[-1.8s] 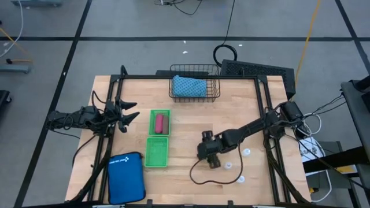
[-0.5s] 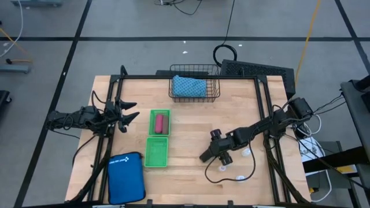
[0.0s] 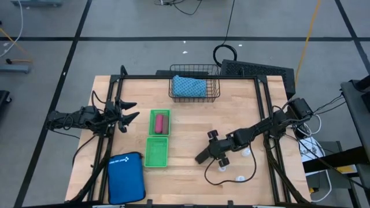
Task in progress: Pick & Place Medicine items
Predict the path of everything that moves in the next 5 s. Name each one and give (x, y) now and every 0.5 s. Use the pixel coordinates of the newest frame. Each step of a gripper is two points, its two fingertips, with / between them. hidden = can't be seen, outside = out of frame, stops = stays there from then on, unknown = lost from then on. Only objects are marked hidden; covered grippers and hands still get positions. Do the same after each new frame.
black bandage roll: (203, 156) (192, 142) (185, 130) (184, 126) (185, 125) (187, 124) (188, 124) (186, 127) stops
robot's left gripper: (138, 104)/(139, 113) (138, 104)/(139, 113) (135, 101)/(136, 108) (142, 106)/(143, 113) (166, 117)/(168, 125) (188, 124)/(191, 131) (190, 126)/(193, 133) (188, 121)/(190, 128) (182, 122)/(185, 129) (184, 126)/(186, 133) (185, 128)/(186, 134)
robot's right gripper: (210, 154)/(208, 148) (198, 141)/(198, 136) (187, 130)/(188, 124) (187, 128)/(187, 122) (190, 127)/(191, 121) (191, 127)/(192, 122) (192, 124)/(193, 119) (191, 127)/(191, 123) stops

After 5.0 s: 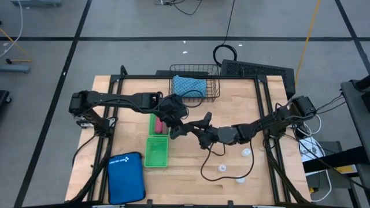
black bandage roll: (183, 128) (180, 114) (160, 114) (157, 118) (158, 121) (158, 121) stops
robot's left gripper: (185, 128)/(186, 134) (183, 120)/(183, 122) (155, 102)/(157, 103) (159, 117)/(161, 118) (158, 122)/(162, 122) (155, 120)/(164, 121) (155, 113)/(163, 118) (148, 128)/(156, 133) (150, 126)/(157, 131) (155, 130)/(162, 135) (157, 126)/(162, 132)
robot's right gripper: (188, 127)/(189, 123) (189, 127)/(190, 122) (200, 123)/(202, 114) (207, 119)/(210, 110) stops

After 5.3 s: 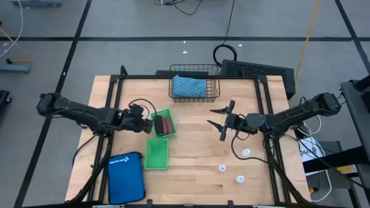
robot's left gripper: (144, 116)/(153, 121) (152, 115)/(160, 118) (176, 119)/(182, 124) (184, 128)/(190, 134) (177, 130)/(184, 135) (176, 131)/(182, 137) (177, 132)/(182, 140) (164, 123)/(168, 133) (161, 119)/(166, 128) stops
robot's right gripper: (207, 119)/(210, 111) (207, 119)/(210, 111) (207, 118)/(210, 110) (207, 118)/(210, 110) (207, 118)/(210, 110) (207, 118)/(210, 110) (209, 122)/(211, 114) (234, 135)/(235, 127) (254, 150)/(256, 143) (249, 155)/(250, 149) (243, 155)/(244, 149)

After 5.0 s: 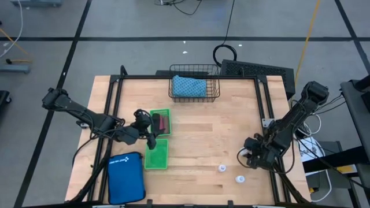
white pill bottle: (244, 152) (242, 151) (236, 150) (220, 141) (206, 137) (195, 140) (193, 139) (193, 138) (192, 137) (186, 133) (181, 129)
robot's left gripper: (161, 120)/(166, 129) (161, 120)/(166, 129) (161, 120)/(166, 128) (161, 114)/(167, 121) (179, 121)/(182, 130) (192, 134)/(193, 145) (194, 133)/(195, 143) (195, 130)/(196, 140) (195, 132)/(195, 137) (186, 125)/(186, 131) (182, 126)/(182, 131)
robot's right gripper: (243, 155)/(244, 149) (239, 154)/(240, 148) (233, 153)/(233, 149) (215, 142)/(216, 137) (200, 140)/(200, 135) (190, 142)/(189, 137) (188, 142)/(187, 137) (188, 142)/(187, 136) (188, 141)/(188, 136) (197, 139)/(197, 133) (186, 134)/(187, 127)

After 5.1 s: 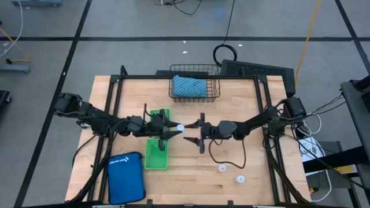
white pill bottle: (180, 128) (180, 130) (180, 132) (181, 133) (182, 134) (182, 134) (182, 135) (182, 135) (173, 138) (158, 146) (153, 146)
robot's left gripper: (182, 126)/(182, 131) (182, 127)/(182, 132) (179, 126)/(180, 135) (176, 120)/(177, 132) (182, 126)/(181, 138) (181, 125)/(181, 138) (182, 127)/(181, 139) (182, 129)/(182, 139) (172, 133)/(172, 138) (156, 142)/(157, 147) (152, 143)/(154, 148)
robot's right gripper: (183, 136)/(184, 127) (177, 136)/(178, 128) (178, 135)/(178, 130) (178, 137)/(179, 132) (179, 137)/(179, 132) (179, 137)/(179, 132) (179, 139)/(179, 134) (179, 139)/(179, 134) (180, 140)/(180, 133) (183, 139)/(183, 132) (183, 139)/(183, 132)

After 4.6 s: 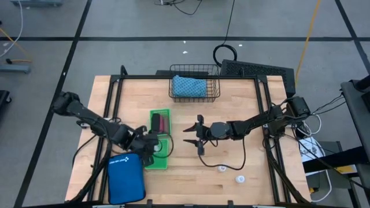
white pill bottle: (154, 148) (153, 145) (152, 144) (150, 143) hidden hidden hidden (149, 142) stops
robot's left gripper: (155, 145)/(156, 150) (152, 144)/(154, 148) (151, 142)/(154, 147) (150, 139)/(155, 148) (152, 138)/(158, 149) (164, 130)/(165, 144) (164, 121)/(167, 135) (167, 122)/(172, 135) (167, 121)/(173, 133) stops
robot's right gripper: (183, 139)/(183, 132) (183, 139)/(183, 132) (183, 138)/(183, 132) (183, 138)/(183, 132) (191, 138)/(191, 132) (223, 168)/(218, 160) (236, 184)/(230, 174) (238, 184)/(235, 172) (252, 182)/(251, 173) (240, 182)/(239, 173) (234, 186)/(232, 177)

